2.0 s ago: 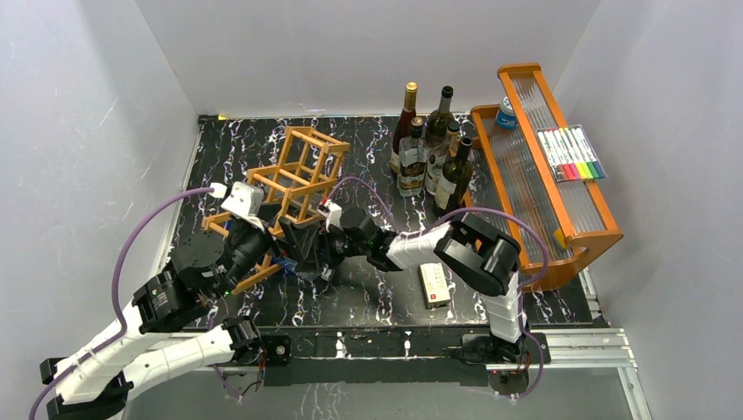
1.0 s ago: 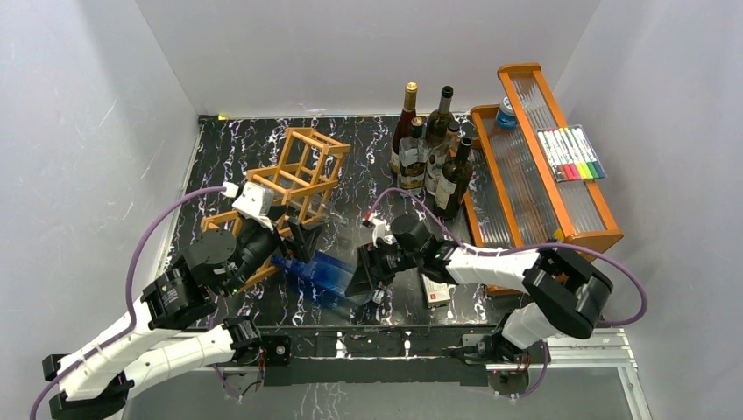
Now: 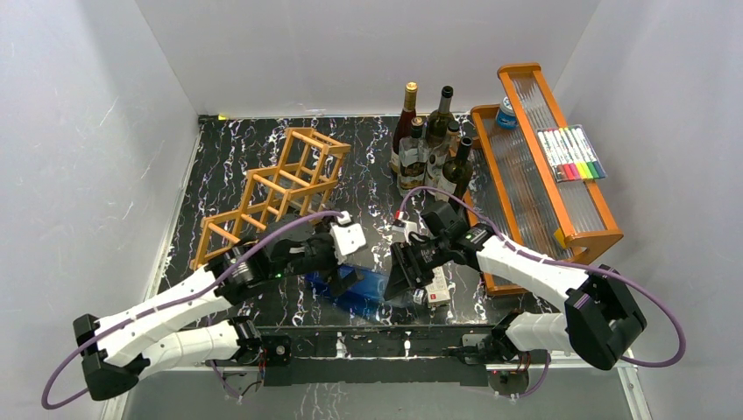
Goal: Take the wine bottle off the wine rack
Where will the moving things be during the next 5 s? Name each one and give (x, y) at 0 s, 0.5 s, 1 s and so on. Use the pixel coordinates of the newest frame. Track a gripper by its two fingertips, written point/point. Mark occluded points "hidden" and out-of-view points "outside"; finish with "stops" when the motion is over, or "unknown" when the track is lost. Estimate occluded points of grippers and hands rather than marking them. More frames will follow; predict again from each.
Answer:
blue square glass bottle: (365, 287) (367, 287) (367, 287) (364, 286) (358, 286) (359, 270) (366, 257) (375, 247) (397, 226) (412, 197) (421, 185)
robot's left gripper: (353, 237)/(366, 276) (364, 260)/(367, 299) (376, 267)/(374, 306) (376, 271)/(376, 298) (367, 273)/(371, 298) (361, 251)/(373, 273) (369, 234)/(384, 254) (368, 230)/(387, 250) (345, 216)/(375, 243) (332, 212)/(364, 237) (315, 212)/(349, 234)
robot's right gripper: (384, 296)/(396, 294) (386, 295)/(398, 293) (385, 295)/(397, 293) (387, 294)/(399, 292) (389, 253)/(407, 243) (393, 221)/(415, 216) (381, 228)/(402, 223) (380, 234)/(398, 228) (402, 209)/(425, 202) (408, 182)/(433, 176) (413, 175)/(438, 169)

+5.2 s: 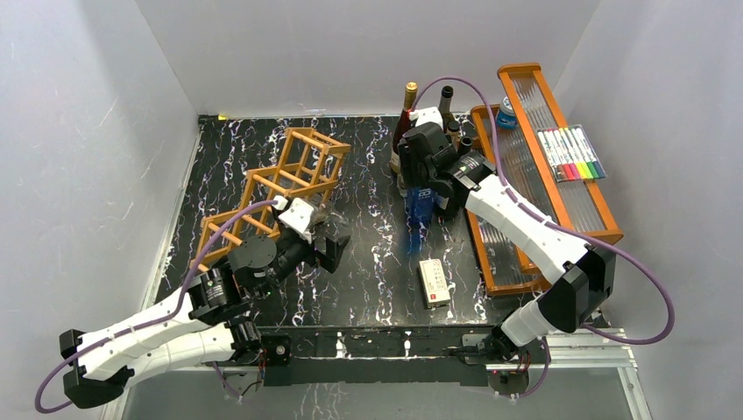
robot's left gripper: (315, 212)/(350, 234) (311, 214)/(346, 235) (311, 215)/(346, 235) (313, 215)/(347, 236) (312, 215)/(346, 235) (287, 211)/(323, 229) (282, 216)/(319, 232) stops
robot's right gripper: (413, 175)/(438, 169) (413, 167)/(438, 164) (412, 164)/(440, 161) (405, 141)/(442, 137) (376, 162)/(407, 148) (329, 227)/(351, 209) (325, 226)/(346, 208) (327, 222)/(343, 208) (325, 225)/(338, 214) stops

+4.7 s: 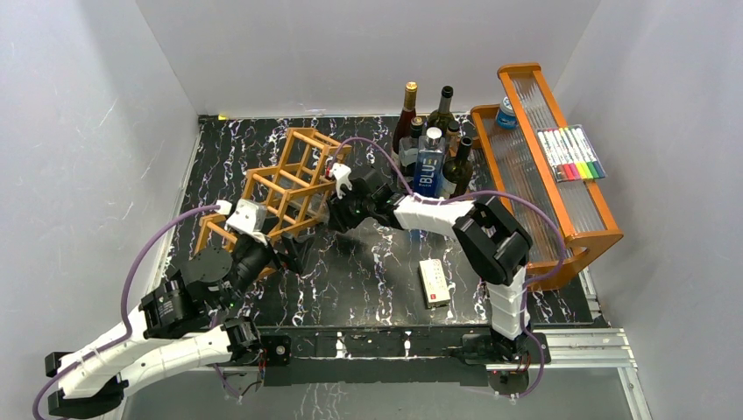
clear glass bottle: (309, 208) (320, 211) (335, 217) (350, 225) (362, 237) (372, 247) (373, 254) (368, 257) (369, 253) stops
robot's left gripper: (280, 217)/(316, 232) (285, 216)/(322, 232) (294, 214)/(330, 232) (301, 214)/(337, 232) (342, 226)/(369, 255) (377, 241)/(388, 278) (377, 252)/(383, 271) (369, 252)/(378, 270) (367, 249)/(379, 266) (365, 248)/(377, 265) (361, 242)/(382, 271)
robot's right gripper: (329, 226)/(337, 219) (340, 227)/(348, 220) (360, 238)/(368, 230) (379, 242)/(387, 234) (397, 257)/(405, 250) (399, 267)/(406, 259) (399, 269)/(406, 261) (381, 247)/(404, 235) (372, 252)/(393, 247) stops

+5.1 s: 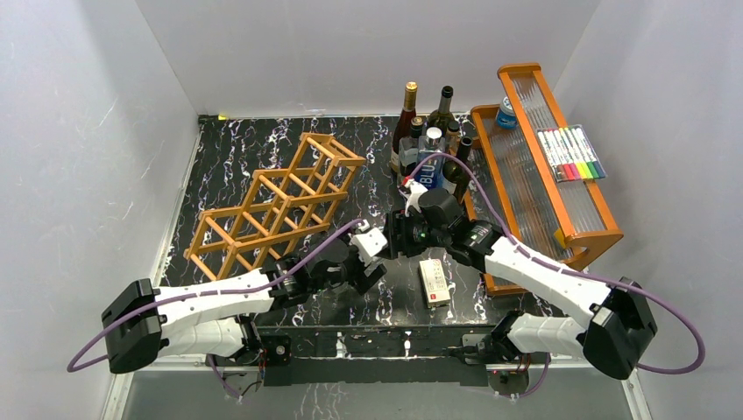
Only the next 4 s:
clear glass bottle: (373, 251) (388, 239) (419, 218) (431, 206) (427, 206) stops
robot's left gripper: (361, 243)/(381, 270) (358, 235)/(382, 265) (352, 229)/(378, 258) (346, 226)/(373, 254) (344, 223)/(372, 251) (339, 220)/(370, 246) (278, 154)/(315, 162) (209, 106)/(255, 108) (192, 94)/(245, 105)
robot's right gripper: (373, 251)/(389, 247) (397, 232)/(417, 226) (427, 211)/(450, 205) (427, 206)/(449, 201) (424, 207)/(447, 201) (417, 207)/(450, 199) (418, 174)/(454, 166) (456, 112)/(499, 110) (497, 97)/(547, 95)

